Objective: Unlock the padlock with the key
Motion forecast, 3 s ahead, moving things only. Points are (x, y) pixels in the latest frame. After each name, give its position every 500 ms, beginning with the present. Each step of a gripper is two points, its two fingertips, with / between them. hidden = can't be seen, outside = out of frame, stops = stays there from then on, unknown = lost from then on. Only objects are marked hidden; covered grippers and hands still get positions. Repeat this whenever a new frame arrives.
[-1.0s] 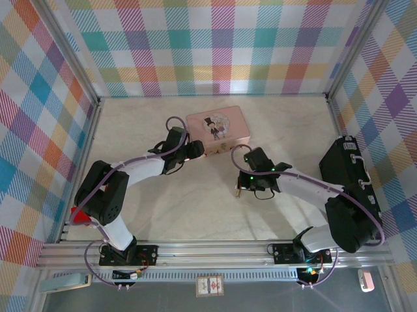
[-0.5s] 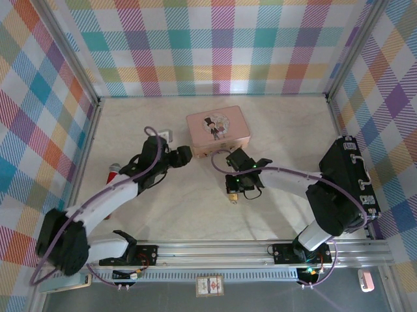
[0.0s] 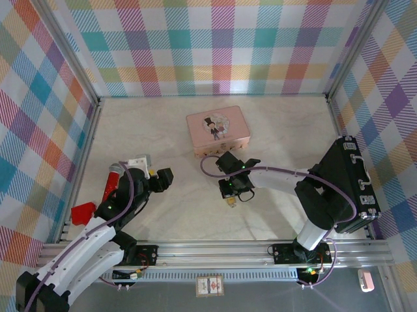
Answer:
robot's left gripper: (153, 171)/(168, 169) (151, 174)/(166, 172) (135, 172)/(159, 168) (131, 160)/(156, 160) (133, 157)/(156, 159) (131, 158)/(153, 158) (132, 154)/(154, 152)
robot's right gripper: (226, 192)/(227, 192) (226, 188)/(229, 188) (237, 160)/(256, 153) (270, 148)/(295, 149) (278, 149)/(302, 151) (279, 148)/(302, 148) (279, 150)/(301, 152)

